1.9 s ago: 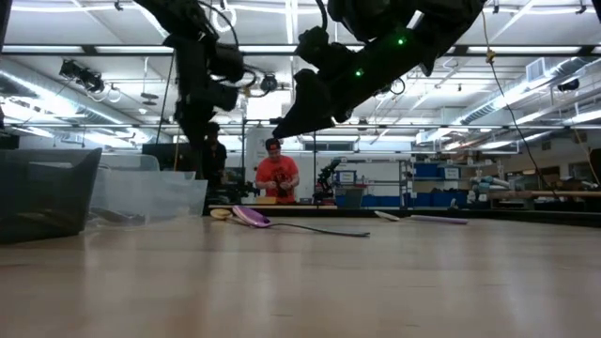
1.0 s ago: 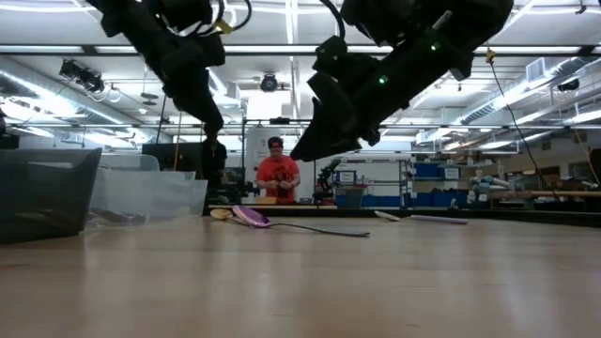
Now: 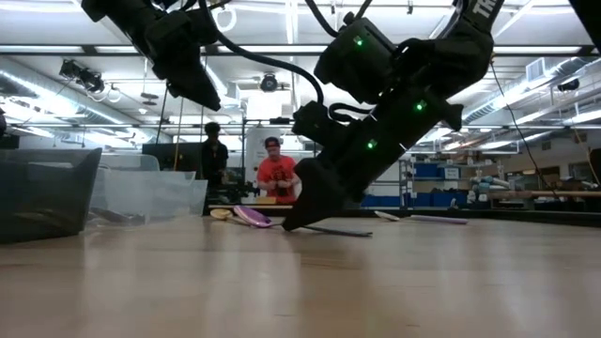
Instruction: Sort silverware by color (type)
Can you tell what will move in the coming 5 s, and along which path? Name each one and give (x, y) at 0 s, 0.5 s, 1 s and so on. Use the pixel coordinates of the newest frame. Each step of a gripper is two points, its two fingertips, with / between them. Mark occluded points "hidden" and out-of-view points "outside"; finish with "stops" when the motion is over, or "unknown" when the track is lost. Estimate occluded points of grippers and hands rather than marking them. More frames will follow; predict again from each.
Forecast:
iridescent purple metal spoon: (288, 223) (292, 202) (295, 180) (298, 130) (293, 55) (291, 17) (291, 16) (285, 32) (265, 53) (234, 67) (200, 97)
robot's left gripper: (217, 108)/(217, 102) (209, 115)/(209, 109) (209, 115)/(209, 109) (215, 111)/(215, 105) (260, 54)/(261, 46) (274, 1)/outside outside (281, 7)/(281, 7) (269, 29)/(269, 29) (242, 60)/(242, 60) (204, 96)/(204, 96)
robot's right gripper: (293, 234)/(302, 227) (302, 234)/(302, 233) (307, 188)/(308, 188) (316, 134)/(317, 133) (293, 39)/(294, 39) (285, 7)/(287, 7) (285, 6)/(287, 6) (283, 17)/(289, 17) (279, 53)/(290, 56) (283, 74)/(293, 76) (281, 81)/(291, 84)

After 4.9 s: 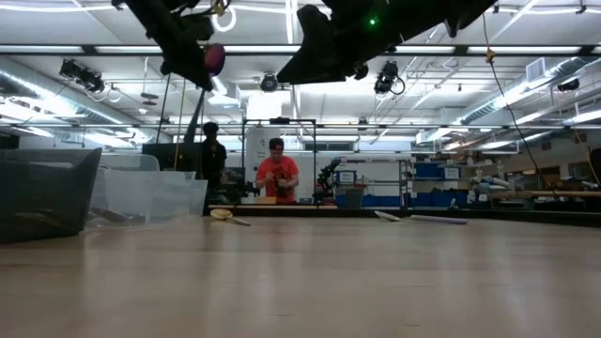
iridescent purple metal spoon: (203, 90) (191, 125) (179, 153) (169, 173) (163, 189) stops
robot's left gripper: (212, 90)/(212, 90) (191, 129)/(192, 129) (177, 161)/(178, 160) (161, 184)/(161, 184) (158, 193)/(161, 193) (152, 181)/(158, 180) (161, 172)/(164, 176) (170, 166)/(172, 168) (176, 171)/(178, 172) (181, 186)/(183, 187) (175, 177)/(177, 178)
robot's right gripper: (281, 79)/(291, 82) (290, 106)/(300, 107) stops

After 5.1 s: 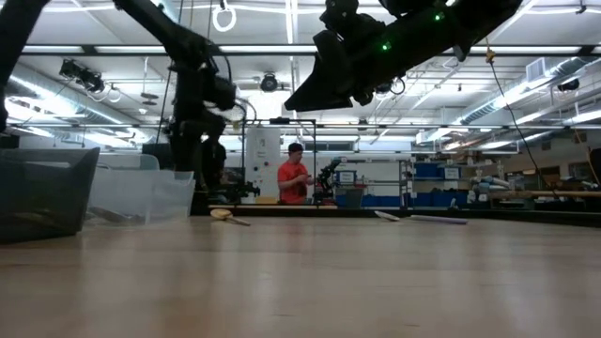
silver spoon with pale handle: (421, 218) (421, 218) (421, 218) (421, 218) (421, 218) (401, 204) (376, 186) (345, 152) (332, 131) (331, 130) (320, 137)
robot's left gripper: (179, 169)/(181, 169) (223, 147)/(224, 146) (224, 139)/(225, 138) (214, 125)/(213, 123) (215, 119)/(214, 117) (212, 120)/(211, 118) (234, 119)/(231, 119) (286, 108)/(275, 123) (318, 110)/(312, 128) (322, 122)/(318, 134) (313, 136)/(312, 137)
robot's right gripper: (289, 107)/(297, 110) (352, 187)/(360, 183) (377, 202)/(385, 198) (410, 210)/(422, 207) (427, 223)/(435, 221) (425, 222)/(428, 221) (382, 189)/(385, 190) (351, 155)/(353, 159) (339, 133)/(341, 138) (337, 130)/(339, 135) (336, 128)/(340, 136)

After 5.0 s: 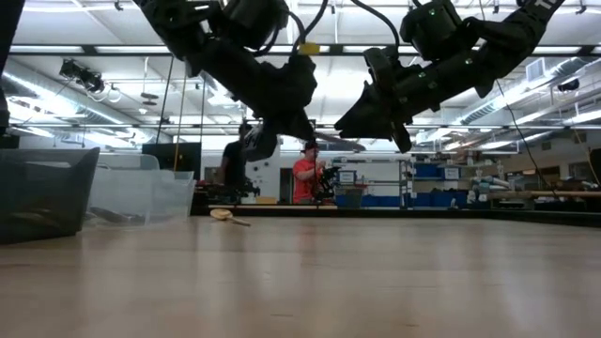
silver spoon with pale handle: (320, 137) (269, 135) (228, 119) (191, 125) (159, 159) (167, 144) (94, 146) (87, 186) (86, 212) stops
robot's left gripper: (313, 136)/(312, 137) (260, 145)/(259, 145) (220, 133)/(220, 133) (186, 132)/(186, 132) (160, 170)/(161, 169) (170, 155)/(171, 155) (112, 156)/(113, 155) (95, 169)/(100, 167) (125, 126)/(130, 121) (130, 115)/(131, 110) (127, 116)/(127, 111)
robot's right gripper: (336, 128)/(340, 136) (338, 131)/(344, 140) (342, 134)/(348, 139) (337, 121)/(344, 125) (329, 102)/(334, 108) (328, 100)/(333, 106) (328, 101)/(334, 107) (325, 96)/(330, 103) (268, 120)/(275, 125) (228, 185)/(239, 185) (225, 217)/(244, 214)

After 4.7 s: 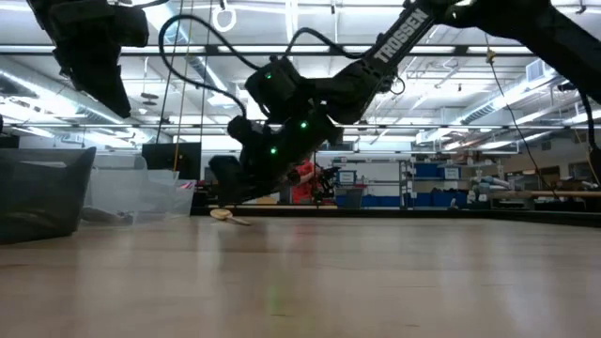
gold spoon: (229, 218) (235, 218) (240, 209) (244, 183) (250, 152) (251, 110) (246, 95) (245, 94) (246, 95) (242, 88) (243, 85)
robot's left gripper: (127, 116)/(128, 110) (121, 116)/(119, 110) (117, 115)/(111, 108) (158, 115)/(150, 115) (178, 118)/(165, 128) (189, 97)/(178, 111) (226, 87)/(220, 106) (225, 100)/(225, 101) (224, 97)/(224, 97) (227, 82)/(224, 98) (225, 93)/(224, 97)
robot's right gripper: (219, 201)/(236, 199) (231, 223)/(244, 222) (243, 222)/(245, 222) (248, 172)/(249, 172) (249, 156)/(250, 157) (249, 108)/(250, 109) (236, 89)/(237, 91) (237, 93)/(238, 96) (235, 88)/(236, 91) (231, 80)/(232, 83) (232, 79)/(233, 82)

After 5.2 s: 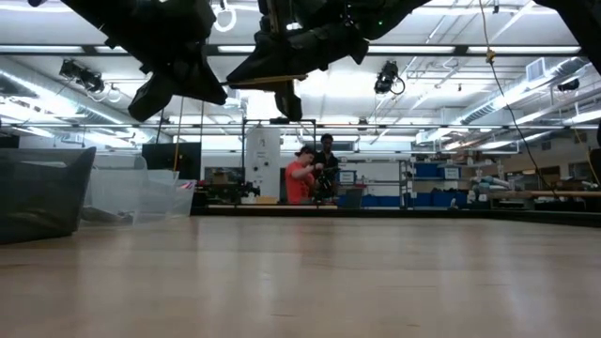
gold spoon: (241, 84) (224, 88) (174, 81) (107, 69) (65, 81) (41, 110) (17, 139) (10, 167) (15, 195) (19, 218) (19, 218)
robot's left gripper: (224, 96)/(223, 99) (211, 107)/(211, 109) (168, 102)/(167, 102) (126, 73)/(127, 70) outside outside outside outside outside (98, 74)/(96, 66) (180, 52)/(180, 48)
robot's right gripper: (231, 77)/(232, 83) (258, 73)/(261, 84) (273, 94)/(278, 103) (262, 100)/(266, 108) (255, 88)/(259, 95) (253, 88)/(258, 96) (248, 80)/(252, 89) (242, 69)/(245, 79) (243, 67)/(246, 77) (258, 66)/(260, 74) (312, 56)/(313, 64)

